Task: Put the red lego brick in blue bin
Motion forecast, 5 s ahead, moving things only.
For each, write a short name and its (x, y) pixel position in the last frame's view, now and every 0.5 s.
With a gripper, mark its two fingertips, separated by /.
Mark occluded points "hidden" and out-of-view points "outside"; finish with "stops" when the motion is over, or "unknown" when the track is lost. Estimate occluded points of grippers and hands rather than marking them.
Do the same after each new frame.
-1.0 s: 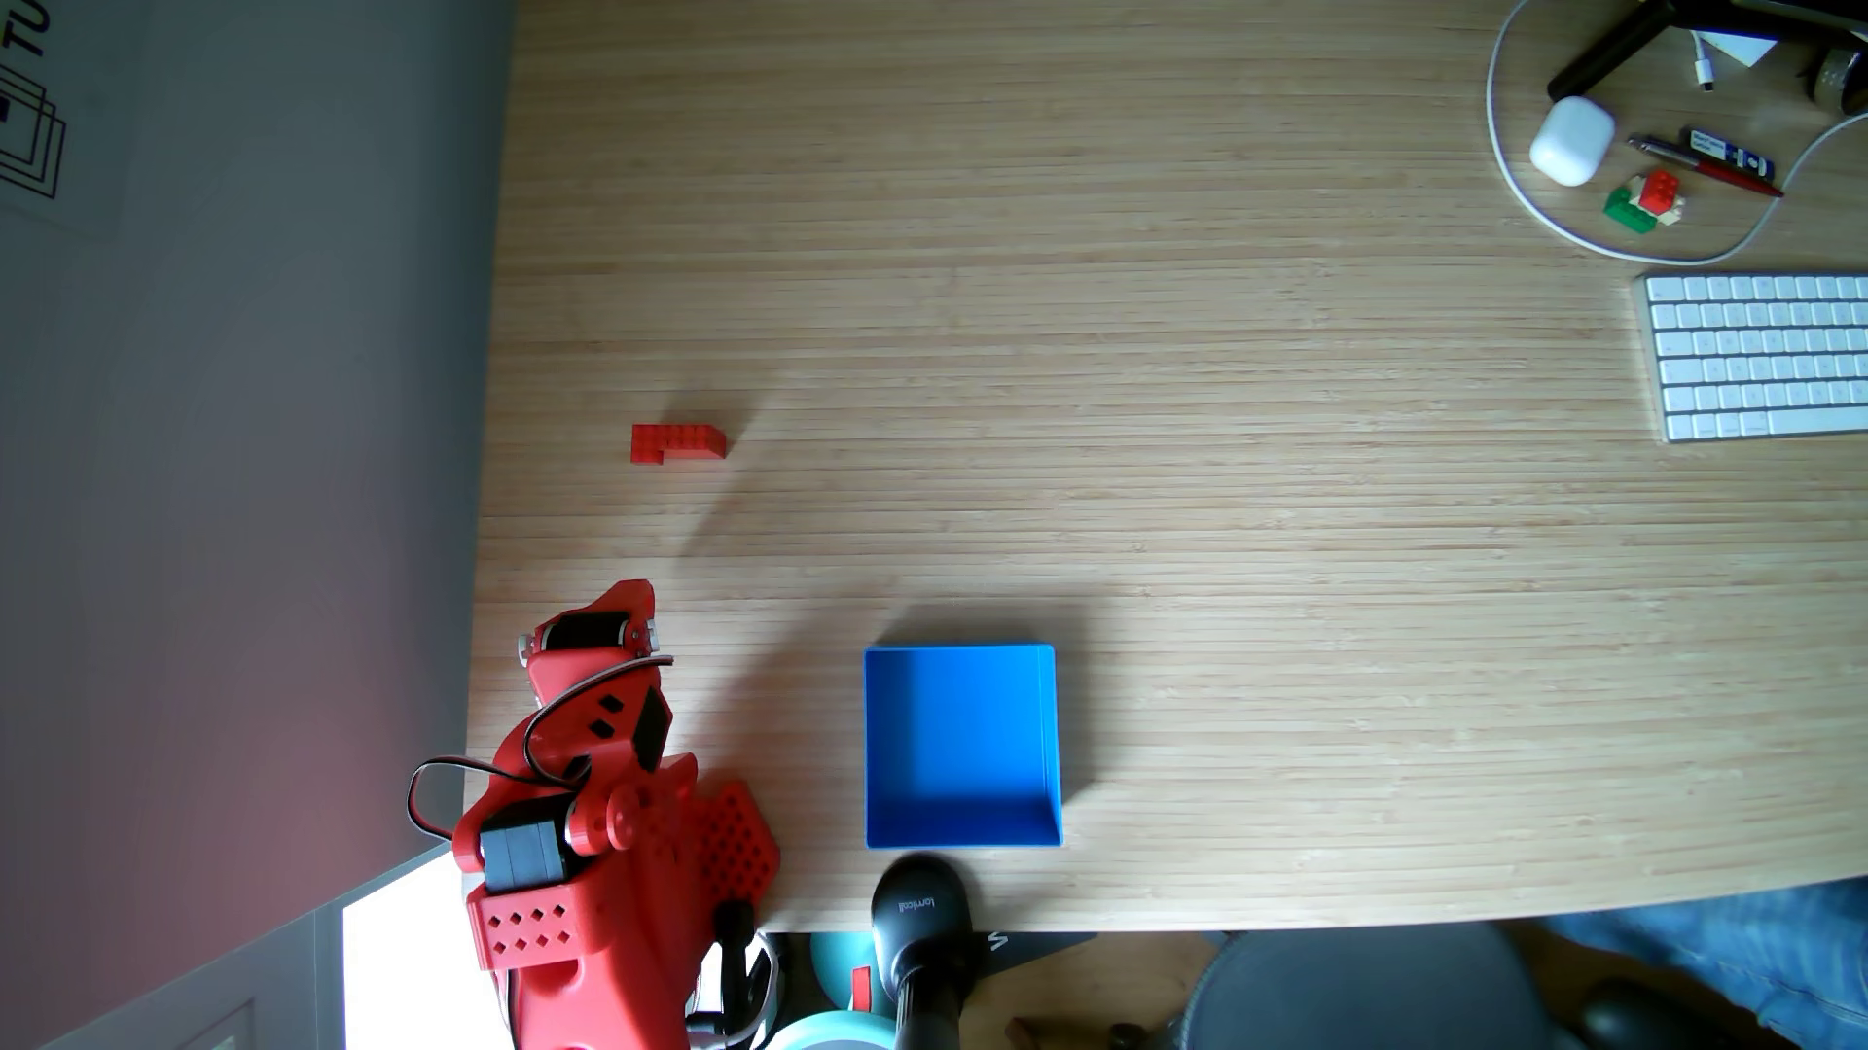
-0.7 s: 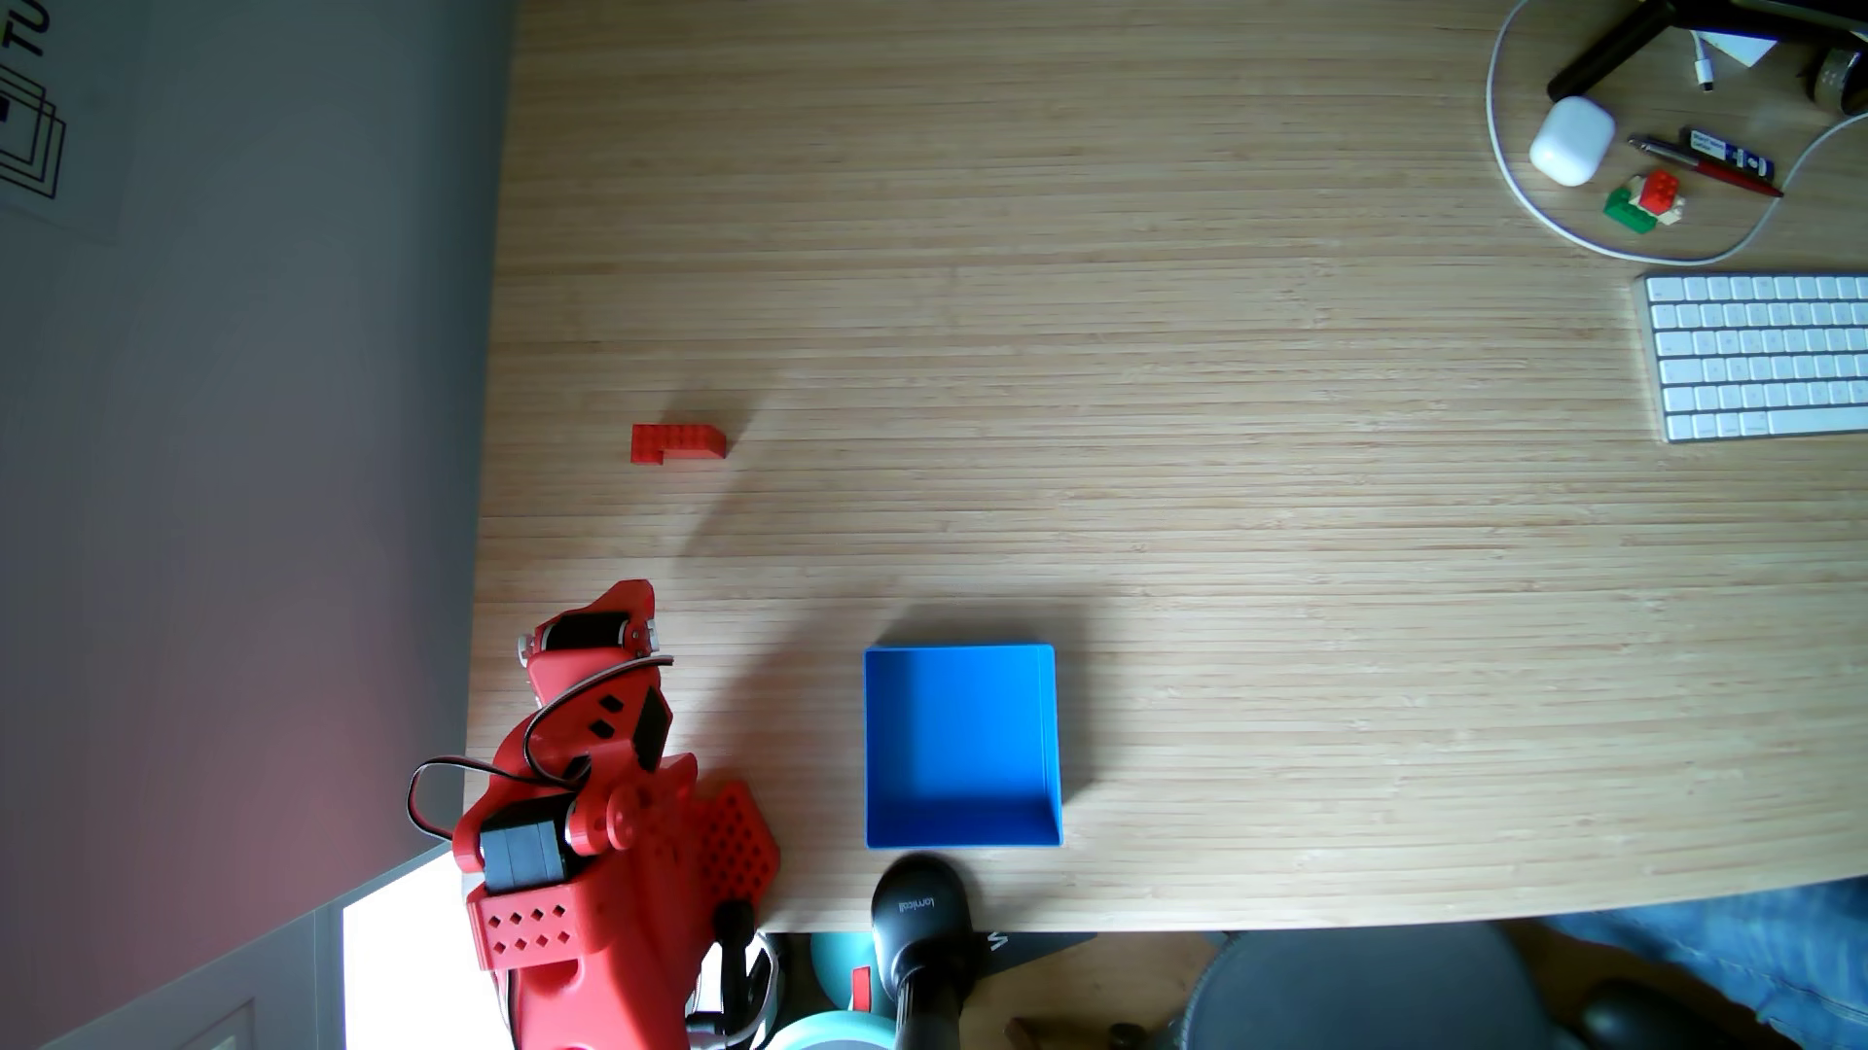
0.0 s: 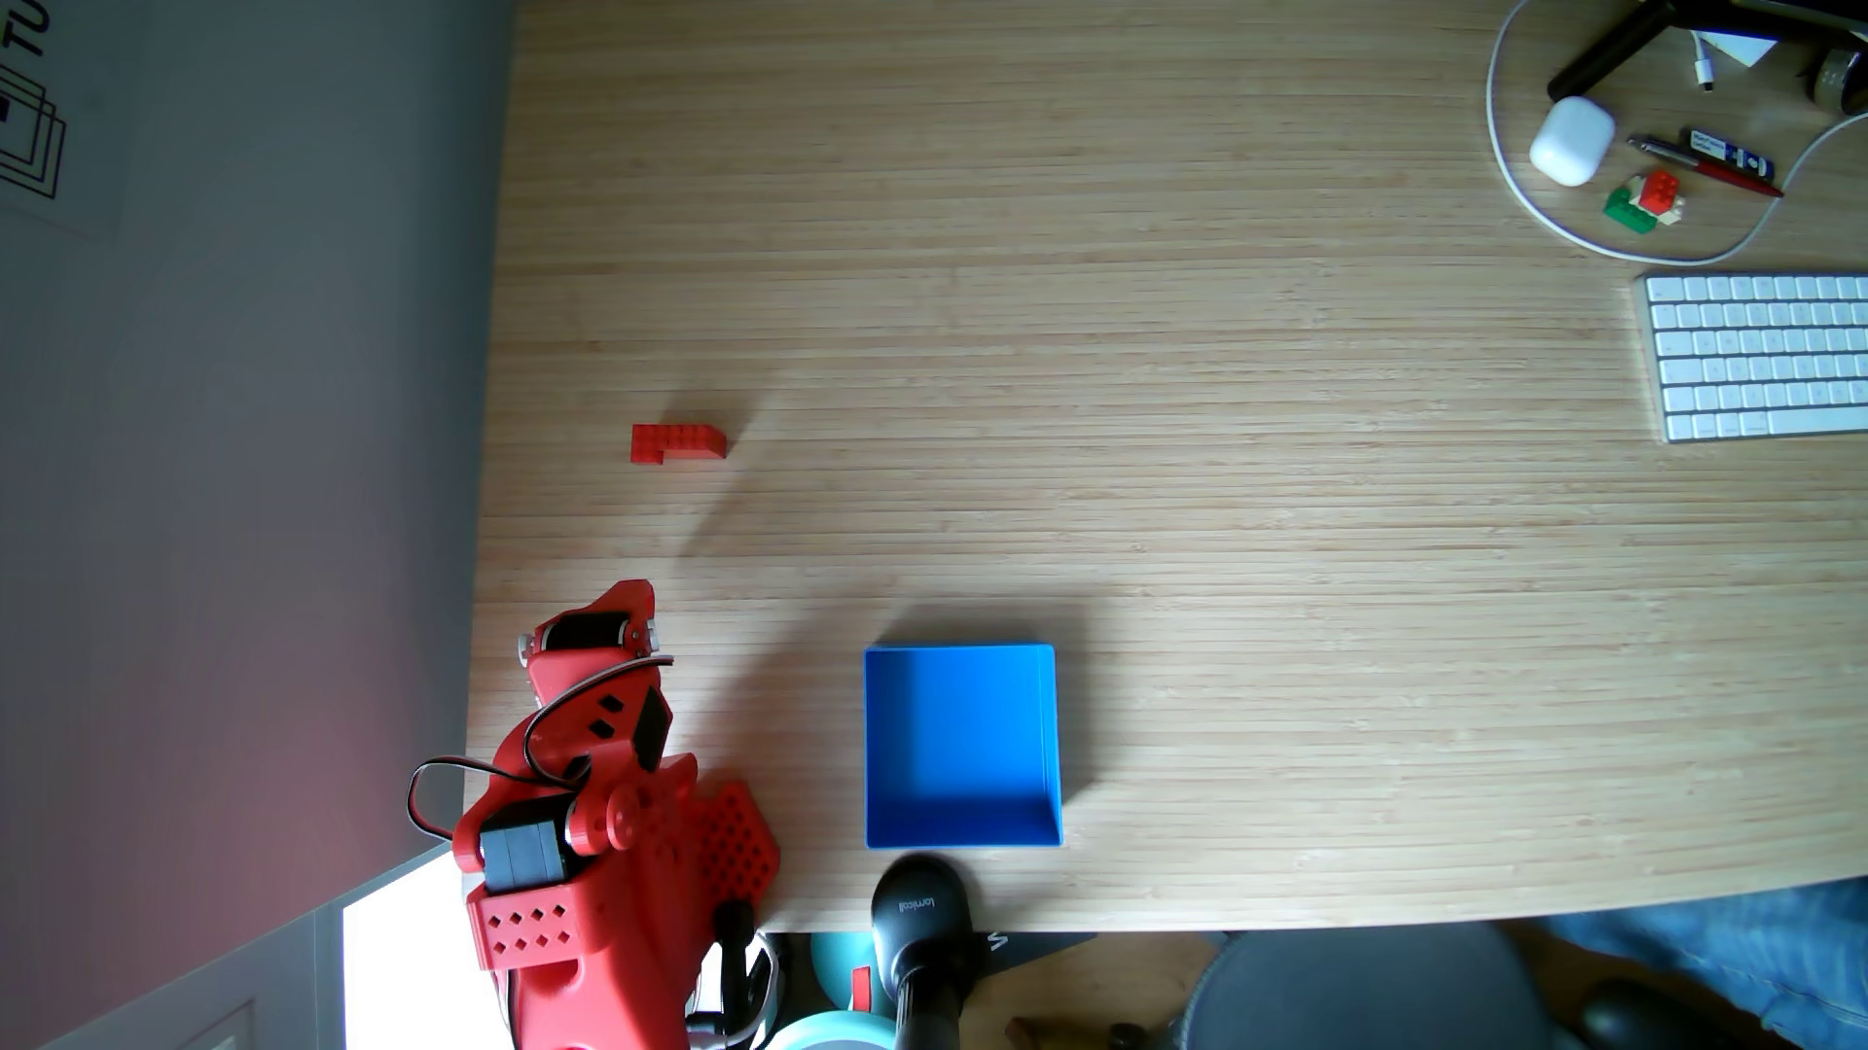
red robot gripper: (639, 583)/(645, 601) (639, 583)/(645, 601) (639, 583)/(645, 601) (639, 583)/(645, 601) (635, 579)/(641, 597) (598, 546)/(609, 576) (589, 471)/(597, 544) (636, 411)/(625, 507) (690, 377)/(663, 474) (705, 381)/(685, 468) (700, 423)/(683, 462)

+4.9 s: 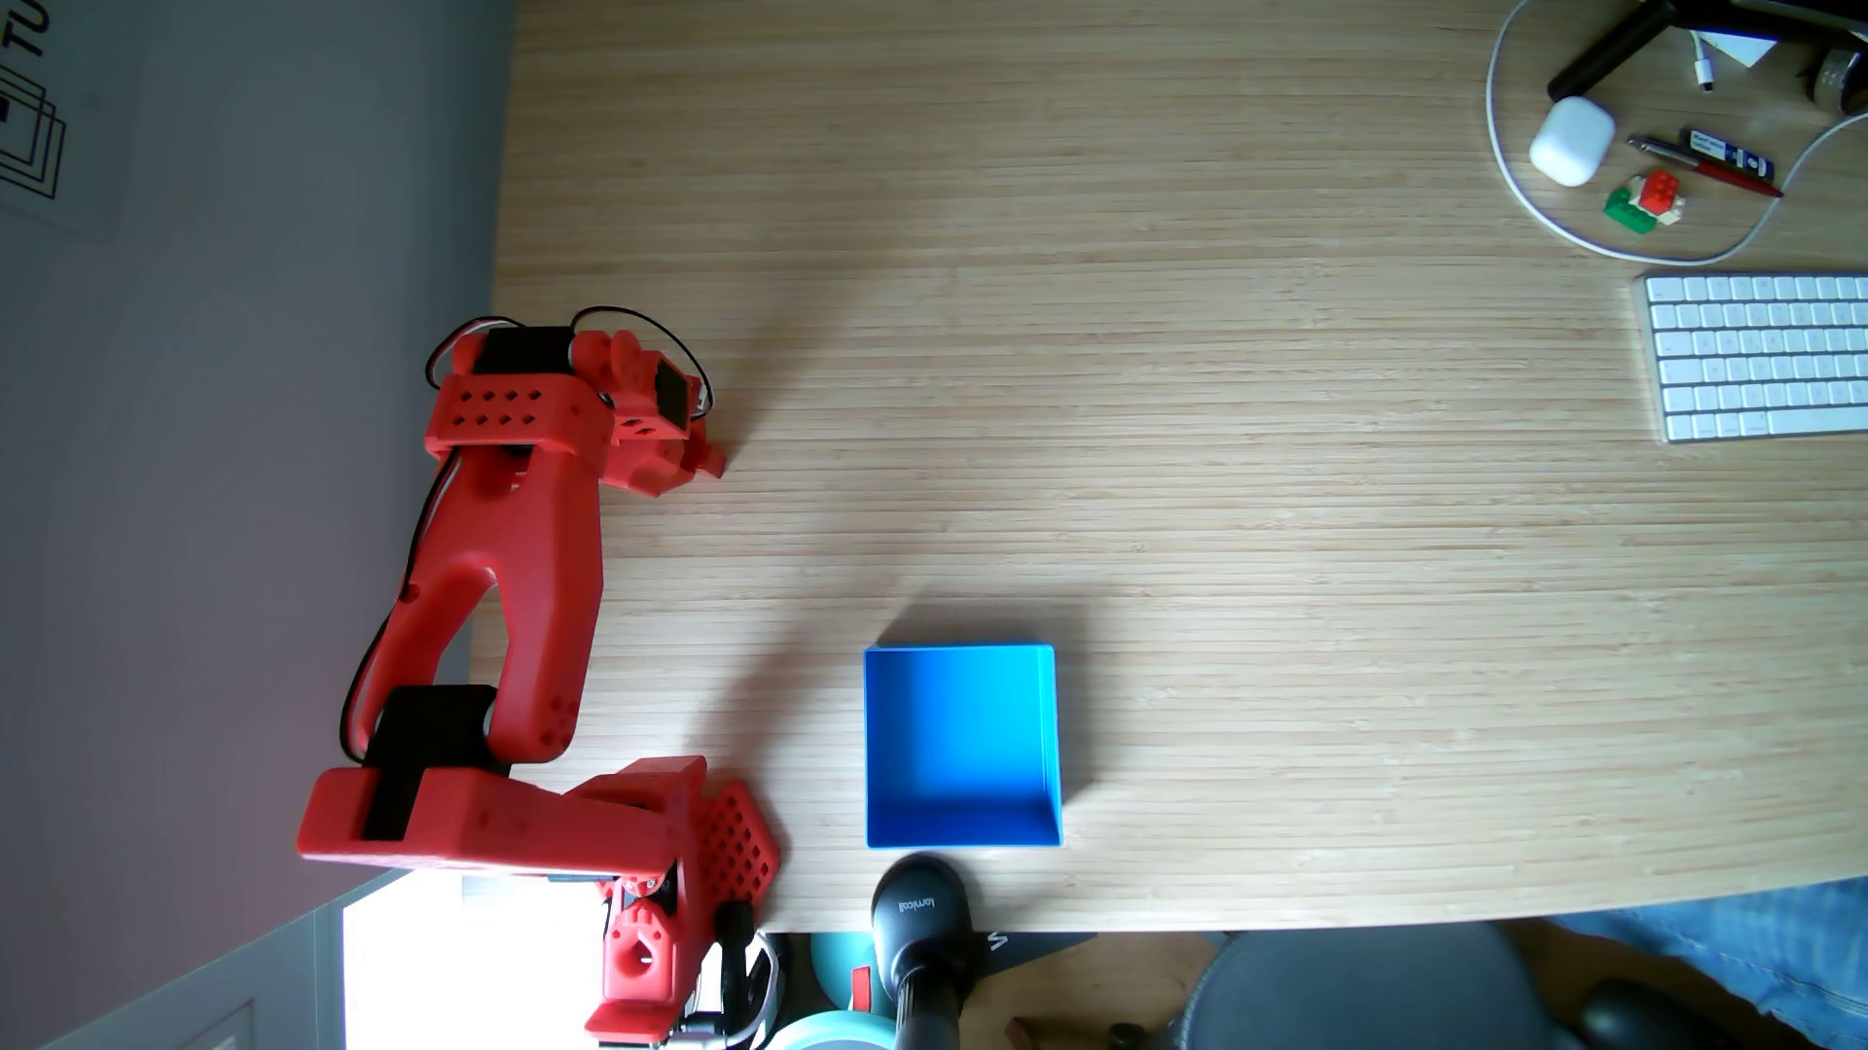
red lego brick: (683, 446) (705, 440) (782, 449) hidden (1083, 732) (1048, 741) (990, 755) (966, 755) stops
red robot gripper: (700, 423)/(683, 464) (717, 425)/(701, 460) (846, 463)/(824, 493) (1061, 594)/(1034, 620) (1095, 690)/(1069, 719) (1074, 737)/(1049, 766) (1016, 749)/(992, 779) (989, 750)/(966, 779) (998, 742)/(957, 777) (1007, 735)/(949, 776) (1031, 735)/(970, 783)

